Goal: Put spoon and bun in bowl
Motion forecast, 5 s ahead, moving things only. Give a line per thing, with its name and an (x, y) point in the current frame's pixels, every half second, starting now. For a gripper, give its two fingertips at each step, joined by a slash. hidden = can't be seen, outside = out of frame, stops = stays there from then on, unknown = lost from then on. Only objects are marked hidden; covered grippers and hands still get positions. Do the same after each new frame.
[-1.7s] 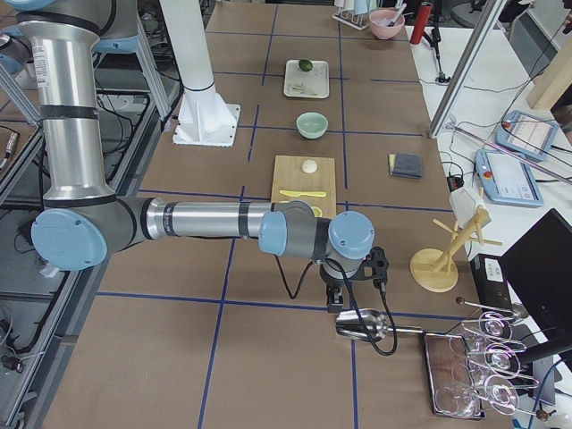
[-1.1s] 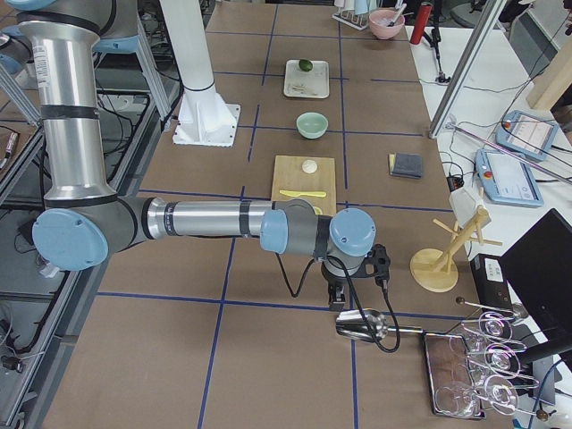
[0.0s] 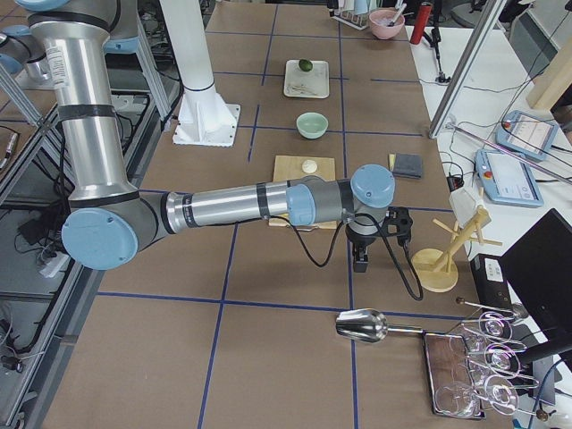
robot's left gripper: (334, 8)/(330, 15) (326, 39)/(324, 47) (317, 63)/(317, 72) (313, 73)/(312, 82) (308, 80)/(307, 89) (308, 83)/(306, 91) (306, 84)/(305, 92) (303, 87)/(302, 94) stops
robot's right gripper: (355, 236)/(356, 266) (359, 208)/(357, 236) (346, 183)/(343, 208) (337, 167)/(334, 190) (335, 158)/(332, 181) stops

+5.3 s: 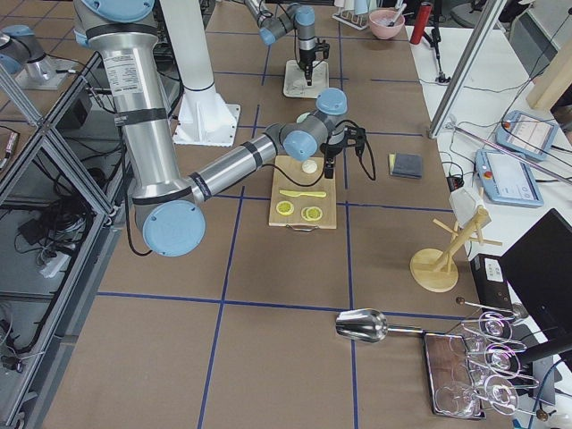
white spoon: (309, 84) (323, 77) (325, 79) (326, 82) (328, 86) (329, 92) (328, 100) (326, 108) (323, 114) (320, 119) (318, 122)
round white bun: (309, 166) (309, 166) (309, 166) (309, 166) (309, 166) (307, 164) (311, 162) (316, 159) (317, 151) (318, 143) (318, 134)
robot's left gripper: (307, 85)/(307, 86) (320, 78)/(320, 78) (324, 82)/(324, 82) (323, 86)/(324, 87) (324, 87)/(324, 88) (326, 94)/(327, 94) (329, 104)/(330, 104) (325, 111)/(325, 111) (317, 112)/(320, 115) (322, 97)/(327, 100) (330, 66)/(333, 72)
robot's right gripper: (332, 155)/(329, 177) (320, 152)/(318, 171) (309, 150)/(309, 167) (311, 155)/(311, 171) (311, 161)/(310, 172) (309, 163)/(309, 166) (313, 157)/(312, 160) (316, 157)/(316, 159) (317, 157)/(317, 159) (319, 151)/(319, 153) (319, 130)/(319, 132)

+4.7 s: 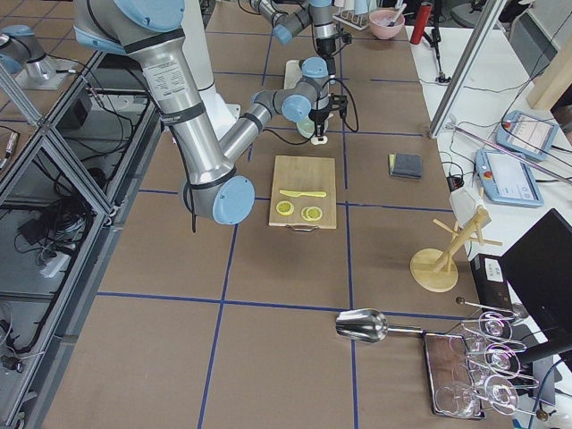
round white bun: (319, 139) (318, 129) (316, 119) (316, 120) (316, 123) (316, 127) stops
robot's left gripper: (326, 82)/(330, 86) (336, 49)/(338, 57) (344, 25)/(344, 35) (347, 10)/(345, 22) outside/(345, 7) outside outside outside outside stops
robot's right gripper: (320, 139)/(320, 141) (318, 122)/(318, 124) (317, 117)/(317, 119) (318, 108)/(317, 120) (318, 101)/(317, 118) (317, 101)/(316, 117) (320, 108)/(320, 125) (330, 142)/(333, 161) (327, 203)/(334, 227) (323, 259)/(330, 289) (313, 285)/(319, 318)

